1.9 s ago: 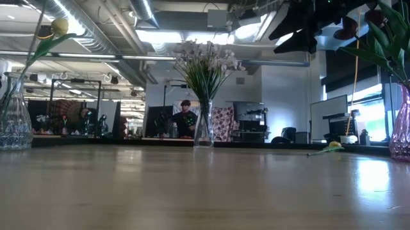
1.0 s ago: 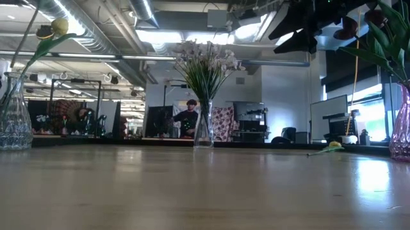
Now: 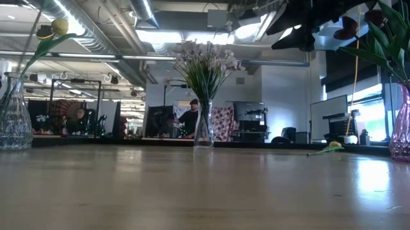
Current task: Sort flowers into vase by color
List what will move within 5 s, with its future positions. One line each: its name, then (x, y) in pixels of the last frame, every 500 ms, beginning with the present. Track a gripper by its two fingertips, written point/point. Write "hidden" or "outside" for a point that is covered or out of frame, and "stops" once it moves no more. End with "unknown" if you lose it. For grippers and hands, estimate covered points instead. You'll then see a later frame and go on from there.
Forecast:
yellow tulip: (29, 38) (33, 37) (33, 37) (31, 38) (32, 40) (36, 43) (40, 46) stops
yellow tulip: (329, 149) (329, 149) (329, 149) (329, 149) (329, 149) (329, 149) (329, 149) (329, 149) (329, 149) (329, 149) (313, 138)
pink glass vase: (404, 125) (404, 125) (404, 125) (404, 125) (401, 124) (396, 124) (391, 123) stops
robot's left gripper: outside outside outside outside (38, 8)/(36, 5) (18, 5)/outside outside (36, 3)/outside (36, 18)/(29, 8) outside outside
robot's right gripper: (266, 35)/(271, 48) (266, 35)/(271, 49) (266, 35)/(271, 49) (266, 35)/(271, 48) (264, 37)/(269, 49) (274, 99)/(290, 104) (282, 111)/(300, 113) (277, 78)/(293, 81) (311, 128)/(330, 127) (319, 143)/(337, 143) (319, 150)/(319, 150)

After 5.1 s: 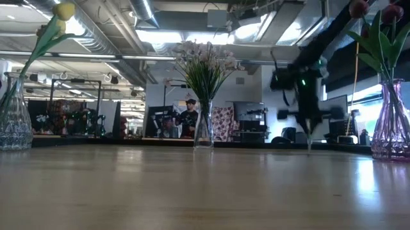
yellow tulip: (309, 136) (271, 68) (240, 25) (220, 21) (200, 17) hidden hidden (45, 30) (30, 28) (23, 29) (20, 24)
robot's right gripper: (309, 141)/(310, 141) (258, 42)/(258, 42) outside outside outside outside outside outside outside stops

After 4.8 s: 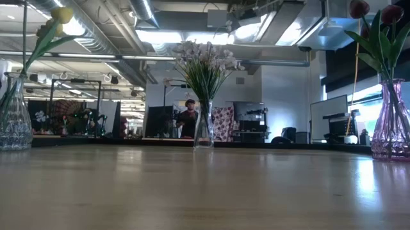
yellow tulip: (25, 29) (16, 22) (21, 35) (27, 36) (18, 41) (29, 45) stops
robot's left gripper: outside outside outside (48, 2)/outside outside outside outside outside outside outside outside
robot's right gripper: outside outside outside outside outside outside outside outside/(209, 3) outside/(209, 3) outside/(209, 3) outside

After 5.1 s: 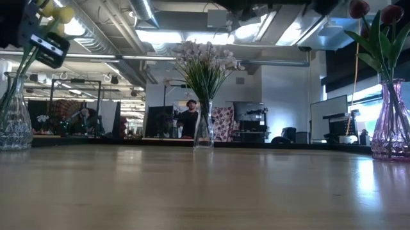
robot's left gripper: (19, 2)/(19, 2) (30, 1)/(30, 1) stops
robot's right gripper: outside outside outside outside outside outside outside (409, 5)/(406, 6) (390, 22)/(389, 22) (396, 28)/(396, 28) (403, 27)/(403, 27)

